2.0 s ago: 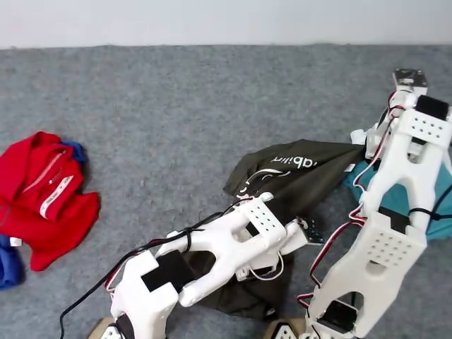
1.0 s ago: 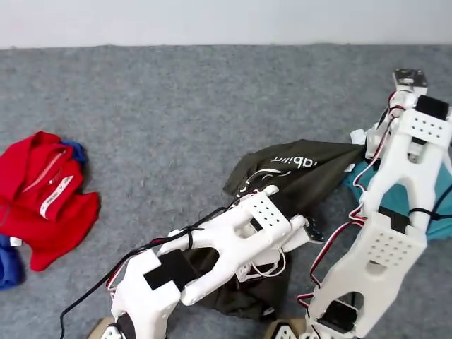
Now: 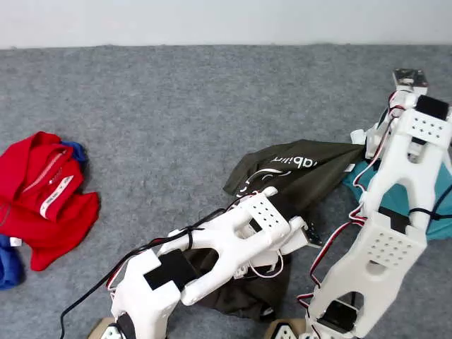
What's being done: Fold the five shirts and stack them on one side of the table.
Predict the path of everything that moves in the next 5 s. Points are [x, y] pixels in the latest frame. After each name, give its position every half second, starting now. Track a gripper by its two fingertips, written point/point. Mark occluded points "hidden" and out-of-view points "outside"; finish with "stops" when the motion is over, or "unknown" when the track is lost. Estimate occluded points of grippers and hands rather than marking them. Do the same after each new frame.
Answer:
dark olive printed T-shirt: [265, 222] [256, 215] [243, 204] [238, 201] [237, 202] [237, 202] [237, 201] [231, 197] [225, 192] [198, 182] [177, 177]
left gripper: [238, 278]/[235, 275] [232, 215]/[227, 213] [197, 178]/[192, 176] [181, 166]/[173, 163] [178, 169]/[164, 166] [184, 172]/[164, 167] [185, 172]/[175, 169] [178, 148]/[171, 146] [169, 119]/[163, 117] [86, 120]/[76, 119] [18, 121]/[6, 121]
right gripper: [366, 150]/[371, 153] [366, 150]/[371, 152] [362, 149]/[367, 151] [358, 147]/[363, 149] [355, 145]/[361, 147] [355, 145]/[360, 147] [352, 147]/[358, 149] [343, 139]/[349, 141] [333, 129]/[338, 130] [367, 126]/[375, 126] [393, 126]/[403, 126]

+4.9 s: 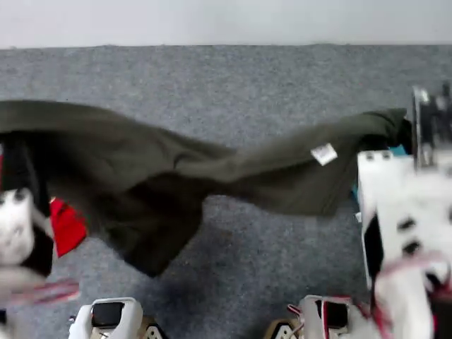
dark olive printed T-shirt: [177, 174] [178, 188] [180, 201] [185, 180] [177, 205] [187, 191] [196, 160] [201, 161] [198, 182] [197, 192] [196, 196]
left gripper: [20, 121]/[7, 121] [13, 120]/[4, 121] [6, 119]/[0, 120] [42, 85]/[31, 85] [1, 152]/[0, 153] [34, 87]/[25, 87] [66, 39]/[56, 39] [98, 50]/[90, 50] [120, 100]/[113, 99] [118, 142]/[111, 139] [117, 181]/[111, 178]
right gripper: [394, 124]/[404, 124] [389, 135]/[399, 135] [383, 147]/[393, 147] [363, 141]/[371, 141] [383, 148]/[393, 148] [365, 140]/[373, 140] [350, 106]/[358, 106] [324, 93]/[331, 93] [301, 132]/[307, 132] [290, 172]/[295, 171] [285, 202]/[291, 201]

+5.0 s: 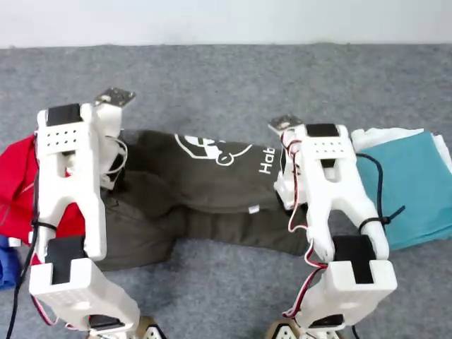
left gripper: [117, 181]/[111, 178] [113, 192]/[107, 189] [107, 221]/[101, 218] [107, 226]/[100, 223] [106, 231]/[99, 228] [105, 236]/[98, 233] [107, 231]/[93, 225] [109, 227]/[87, 217] [113, 235]/[86, 223] [115, 242]/[86, 229] [116, 242]/[86, 229]
right gripper: [285, 202]/[291, 201] [285, 210]/[291, 208] [285, 215]/[291, 214] [286, 220]/[291, 218] [286, 224]/[292, 223] [287, 229]/[292, 227] [286, 221]/[297, 219] [286, 214]/[301, 211] [285, 199]/[303, 197] [289, 193]/[301, 192] [299, 183]/[306, 183]

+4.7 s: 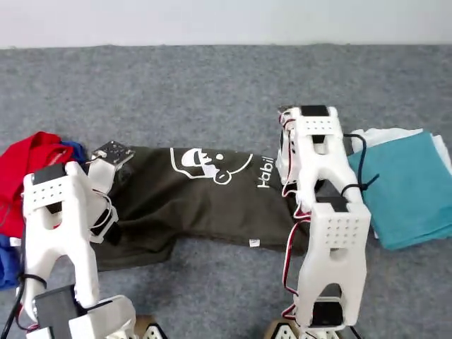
dark olive printed T-shirt: [195, 203] [204, 198] [212, 194] [215, 191] [218, 189] stops
left gripper: [115, 242]/[86, 229] [116, 243]/[86, 230] [119, 238]/[88, 226] [132, 212]/[100, 203] [146, 185]/[111, 181] [144, 176]/[114, 173] [138, 172]/[116, 169] [131, 168]/[118, 166] [128, 170]/[118, 169] [130, 182]/[115, 180] [132, 193]/[113, 191]
right gripper: [292, 193]/[299, 192] [305, 177]/[311, 176] [317, 162]/[323, 163] [325, 155]/[335, 156] [333, 148]/[347, 150] [335, 152]/[349, 154] [335, 159]/[349, 161] [329, 158]/[343, 160] [323, 163]/[336, 165] [313, 179]/[328, 179] [304, 196]/[320, 193]

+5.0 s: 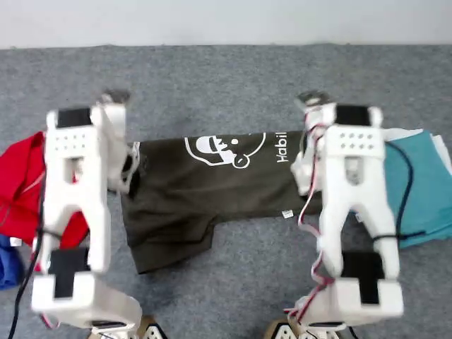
left gripper: [132, 193]/[113, 191] [136, 226]/[115, 219] [136, 254]/[117, 244] [130, 246]/[123, 242] [128, 237]/[121, 234] [130, 241]/[119, 235] [142, 231]/[122, 222] [141, 224]/[118, 215] [144, 211]/[120, 203] [143, 204]/[122, 197] [141, 194]/[122, 189]
right gripper: [304, 196]/[320, 193] [296, 209]/[312, 205] [290, 220]/[306, 215] [290, 220]/[306, 215] [290, 220]/[306, 215] [290, 221]/[306, 216] [290, 221]/[306, 216] [290, 222]/[306, 217] [290, 223]/[306, 218] [286, 224]/[303, 218] [279, 225]/[294, 219]

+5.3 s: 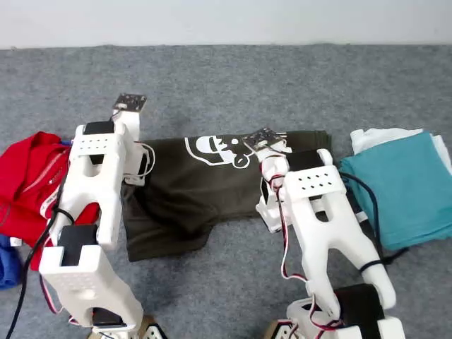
left gripper: [140, 188]/[123, 185] [129, 178]/[115, 177] [121, 185]/[107, 185] [126, 198]/[111, 198] [126, 198]/[111, 198] [126, 199]/[111, 199] [124, 198]/[109, 198] [124, 198]/[109, 198] [126, 197]/[111, 197] [106, 195]/[89, 197] [90, 194]/[71, 198]
right gripper: [274, 226]/[290, 219] [212, 245]/[224, 232] [177, 246]/[188, 232] [159, 250]/[169, 233] [161, 246]/[171, 231] [167, 232]/[177, 218] [157, 246]/[167, 230] [165, 217]/[176, 204] [162, 215]/[173, 203] [171, 209]/[182, 197] [179, 203]/[190, 192]

